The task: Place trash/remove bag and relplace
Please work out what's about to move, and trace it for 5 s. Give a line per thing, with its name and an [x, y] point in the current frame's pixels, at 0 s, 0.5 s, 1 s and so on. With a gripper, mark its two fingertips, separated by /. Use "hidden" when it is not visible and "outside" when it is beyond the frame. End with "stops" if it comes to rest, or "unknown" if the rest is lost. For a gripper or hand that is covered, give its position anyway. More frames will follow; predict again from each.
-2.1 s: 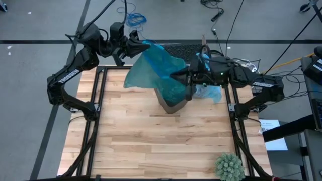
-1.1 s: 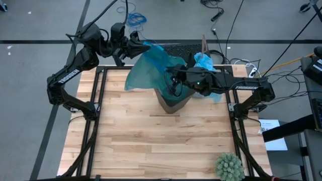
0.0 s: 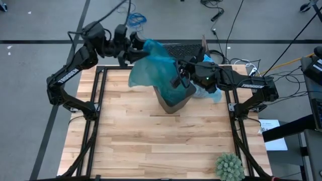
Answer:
teal plastic trash bag: [158, 71] [160, 72] [160, 71] [164, 70] [170, 70] [175, 69] [178, 71] [179, 73] [179, 73] [176, 70] [170, 69]
robot's left gripper: [153, 45]/[150, 52] [151, 54]/[150, 62] [136, 56]/[136, 64] [126, 68]/[126, 68] [154, 73]/[154, 73] [168, 75]/[168, 75] [171, 81]/[171, 81] [172, 80]/[172, 80] [169, 82]/[170, 84] [164, 75]/[165, 79] [156, 71]/[158, 75]
robot's right gripper: [172, 59]/[172, 59] [174, 57]/[174, 57] [178, 55]/[178, 55] [179, 53]/[179, 53] [182, 50]/[182, 50] [183, 49]/[183, 49] [183, 49]/[183, 49] [183, 48]/[183, 48] [183, 48]/[183, 48] [183, 48]/[183, 48] [172, 53]/[172, 53]

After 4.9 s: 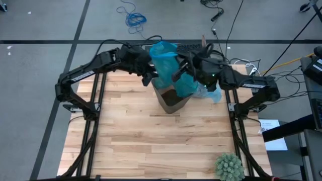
teal plastic trash bag: [171, 70] [167, 67] [165, 70] [164, 72] [166, 78] [167, 83] [168, 85] [170, 86] [172, 86] stops
robot's left gripper: [156, 71]/[159, 75] [149, 73]/[150, 75] [133, 67]/[133, 67] [127, 65]/[127, 65] [126, 65]/[126, 65] [136, 72]/[136, 72] [154, 86]/[154, 86] [157, 81]/[157, 81] stops
robot's right gripper: [175, 53]/[175, 53] [164, 56]/[164, 56] [161, 67]/[161, 67] [155, 75]/[155, 75] [158, 91]/[158, 91] [165, 101]/[165, 101] [166, 102]/[166, 102] [172, 109]/[172, 109] [178, 110]/[178, 110] [176, 113]/[177, 112] [171, 114]/[176, 109]

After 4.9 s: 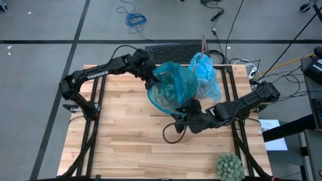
teal plastic trash bag: [172, 87] [172, 88] [172, 89] [172, 89] [173, 89] [169, 90] [166, 91] [161, 90] [158, 87] stops
small grey trash bin: [174, 94] [174, 94] [174, 94] [175, 94] [175, 94] [173, 93] [172, 93] [167, 92] [164, 91] stops
robot's left gripper: [159, 82]/[159, 82] [159, 82]/[159, 82] [159, 82]/[159, 82] [159, 81]/[159, 81] [159, 81]/[159, 81] [156, 80]/[156, 80] [154, 81]/[154, 81] [148, 77]/[148, 77] [144, 72]/[144, 72] stops
robot's right gripper: [171, 115]/[176, 110] [169, 103]/[173, 97] [172, 84]/[178, 79] [172, 84]/[174, 82] [185, 71]/[185, 71] [188, 79]/[188, 79] [177, 92]/[177, 92] [174, 89]/[174, 89] [169, 83]/[169, 83] [160, 78]/[165, 76] [159, 90]/[164, 87]

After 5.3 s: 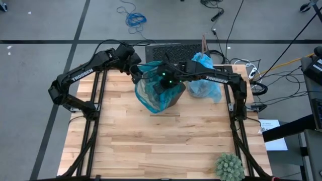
robot's left gripper: [142, 74]/[142, 74] [143, 73]/[143, 73] [146, 74]/[146, 74] [146, 74]/[146, 74] [146, 74]/[146, 74] [146, 74]/[146, 74] [146, 74]/[146, 74] [147, 73]/[147, 73] [149, 71]/[149, 71] stops
robot's right gripper: [161, 86]/[161, 85] [162, 79]/[162, 79] [161, 83]/[162, 83] [159, 79]/[165, 76] [162, 81]/[167, 79] [162, 80]/[163, 80] [166, 70]/[166, 70] [183, 72]/[183, 72] [182, 69]/[182, 69] [181, 62]/[181, 62] [181, 76]/[181, 76]

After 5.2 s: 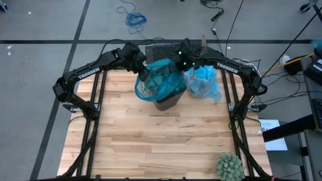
robot's left gripper: [149, 72]/[149, 72] [150, 70]/[150, 70] [149, 66]/[149, 66] [146, 70]/[146, 70] [147, 75]/[147, 75] [147, 77]/[147, 77] [148, 82]/[148, 82] [150, 79]/[152, 80] [148, 80]/[152, 82] stops
robot's right gripper: [176, 70]/[176, 70] [178, 68]/[178, 68] [176, 66]/[176, 66] [177, 67]/[177, 67] [180, 70]/[180, 70] [178, 78]/[178, 78] [179, 74]/[179, 74] [182, 68]/[183, 68] [183, 71]/[187, 70] [176, 78]/[178, 75] [178, 92]/[178, 86]

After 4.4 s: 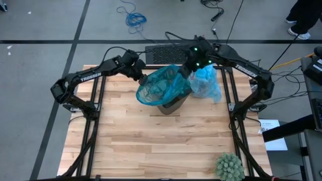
teal plastic trash bag: [164, 85] [163, 85] [163, 86] [164, 88] [166, 88] [169, 90] [168, 91] stops
robot's left gripper: [148, 79]/[152, 82] [148, 79]/[152, 82] [149, 80]/[152, 83] [147, 81]/[150, 85] [148, 81]/[150, 85] [147, 81]/[150, 84] [147, 81]/[150, 84] [147, 80]/[150, 83] [149, 74]/[152, 78] [148, 73]/[151, 77] [146, 70]/[148, 75]
robot's right gripper: [178, 71]/[180, 69] [181, 92]/[180, 86] [175, 97]/[175, 92] [176, 100]/[176, 100] [184, 107]/[184, 107] [188, 108]/[188, 108] [187, 110]/[188, 109] [183, 101]/[189, 95] [183, 101]/[190, 94] [181, 95]/[189, 88] [174, 78]/[181, 72]

